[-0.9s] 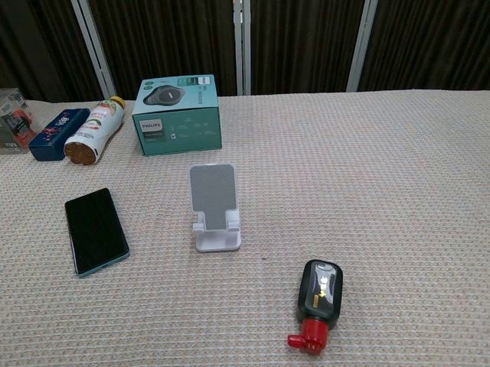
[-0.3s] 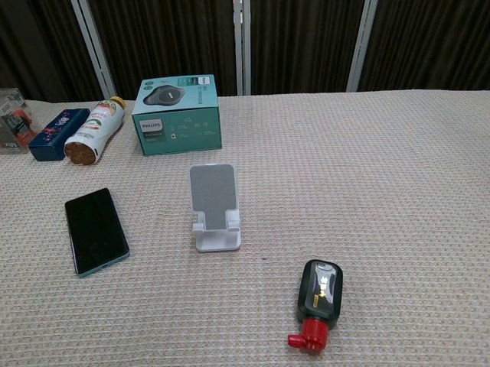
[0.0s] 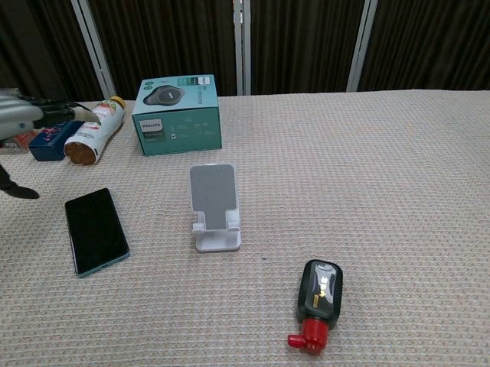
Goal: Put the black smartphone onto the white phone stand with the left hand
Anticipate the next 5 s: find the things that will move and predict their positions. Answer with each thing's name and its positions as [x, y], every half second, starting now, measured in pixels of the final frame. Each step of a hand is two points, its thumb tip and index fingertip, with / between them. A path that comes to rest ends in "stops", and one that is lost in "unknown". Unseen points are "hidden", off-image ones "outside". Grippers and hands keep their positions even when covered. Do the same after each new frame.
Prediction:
black smartphone: [96, 232] [96, 232] [96, 232] [96, 232] [93, 206] [142, 125] [183, 125] [205, 136] [205, 154] [207, 161] [209, 166]
left robot hand: [37, 196]/[100, 122] [57, 230]/[120, 185] [64, 246]/[128, 211] [70, 251]/[129, 223] [73, 234]/[123, 203] [119, 149]/[172, 126] [157, 152]/[213, 144] [178, 165]/[234, 166] [180, 183]/[236, 185] [183, 190]/[238, 192] [186, 194]/[241, 197]

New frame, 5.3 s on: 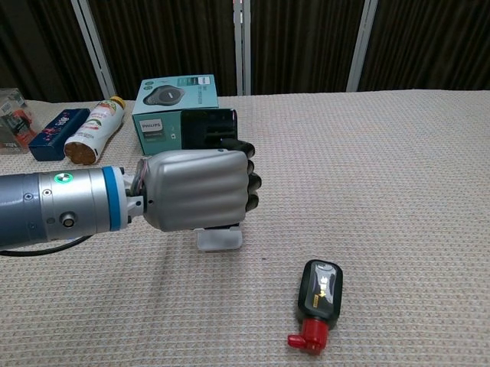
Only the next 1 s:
left robot hand: [188, 198]/[243, 201] [181, 196]/[272, 193] [138, 142]/[236, 90]

